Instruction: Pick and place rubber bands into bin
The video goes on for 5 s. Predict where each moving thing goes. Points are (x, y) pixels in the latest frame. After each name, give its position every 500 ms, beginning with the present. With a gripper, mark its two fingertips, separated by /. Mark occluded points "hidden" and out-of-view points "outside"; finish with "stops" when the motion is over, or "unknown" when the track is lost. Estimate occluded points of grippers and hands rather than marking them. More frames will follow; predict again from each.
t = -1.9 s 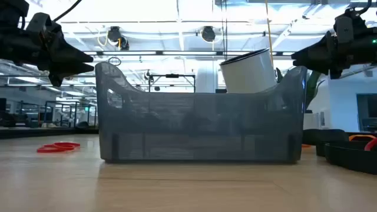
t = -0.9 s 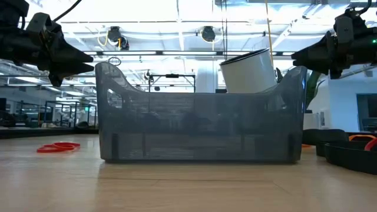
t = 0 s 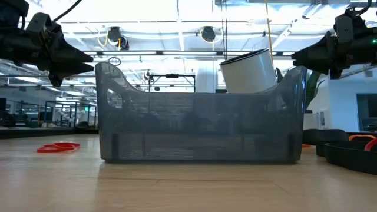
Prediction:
robot's right gripper: (292, 67)/(294, 72) (292, 67)/(294, 72) (292, 67)/(294, 72) (292, 67)/(294, 72) (292, 43)/(294, 49) outside outside (317, 44)/(300, 56) (336, 119)/(316, 119) (345, 140)/(332, 139) (345, 139)/(345, 139)

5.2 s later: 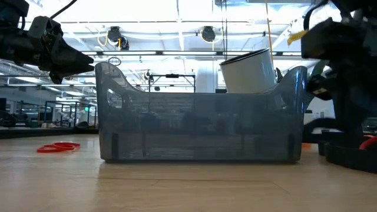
wide black rubber band: (322, 132) (292, 51) hidden hidden (169, 89) (175, 135) (173, 147) stops
robot's left gripper: (95, 68)/(94, 61) (95, 68)/(94, 61) (95, 68)/(94, 61) (95, 68)/(94, 61) (95, 68)/(94, 61) (95, 68)/(94, 61) (95, 68)/(94, 61) (95, 68)/(94, 61) (96, 66)/(95, 59) (103, 53)/(101, 45) (136, 87)/(133, 86)
robot's right gripper: (339, 126)/(338, 126) (285, 14)/(285, 14) outside outside (182, 72)/(182, 72) (187, 115)/(187, 115) (185, 110)/(186, 111) (196, 30)/(198, 43) outside (291, 13)/(281, 27) (298, 31)/(288, 43)

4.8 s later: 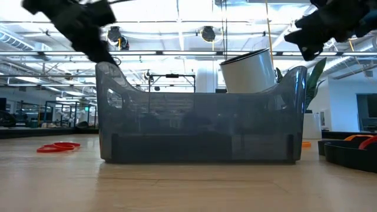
wide tan rubber band: hidden hidden hidden hidden hidden (137, 38) (154, 12) (185, 27) (196, 66) (189, 103) (183, 141)
robot's left gripper: (121, 70)/(118, 67) (139, 113)/(135, 115) (131, 139)/(126, 142) (129, 141)/(128, 142) (135, 110)/(135, 110) (143, 12)/(143, 12) outside outside (196, 69)/(196, 68) (193, 90)/(193, 87) (198, 77)/(197, 65)
robot's right gripper: (295, 27)/(286, 39) (300, 38)/(290, 49) (301, 41)/(291, 52) (301, 41)/(291, 52) (301, 41)/(291, 52) (300, 41)/(291, 52) (293, 45)/(286, 55) stops

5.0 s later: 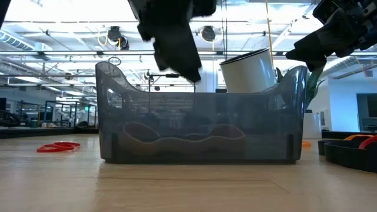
black rubber band: hidden hidden hidden hidden hidden hidden hidden hidden hidden (58, 28) (107, 13)
robot's left gripper: (198, 77)/(197, 65) outside (23, 22)/(17, 9) outside outside outside outside outside outside (49, 19)/(48, 18) outside

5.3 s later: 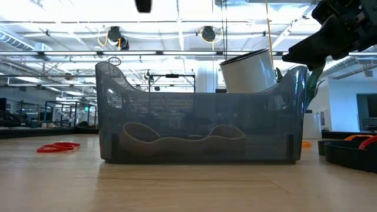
black rubber band: (143, 2) (181, 32) (174, 81) (169, 99) (169, 101) (170, 101) (171, 91) (184, 98) (200, 110) (211, 126) (211, 126)
robot's left gripper: outside outside (197, 47)/(197, 46) (193, 77)/(194, 76) (193, 78)/(195, 76) (194, 79)/(195, 76) (188, 63)/(189, 61) outside outside outside outside
robot's right gripper: (289, 51)/(283, 58) (289, 52)/(284, 60) (294, 74)/(289, 82) (300, 64)/(291, 73) (300, 64)/(292, 73) (304, 59)/(293, 67) (299, 16)/(287, 27) (288, 0)/(277, 12) (286, 2)/(275, 14) stops

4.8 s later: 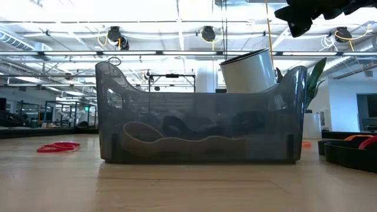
robot's left gripper: outside (34, 34)/(29, 24) (11, 73)/(8, 62) (25, 73)/(19, 57) (22, 67)/(13, 52) outside outside outside outside outside outside
robot's right gripper: (285, 3)/(275, 15) (285, 7)/(275, 19) (274, 17)/(266, 28) stops

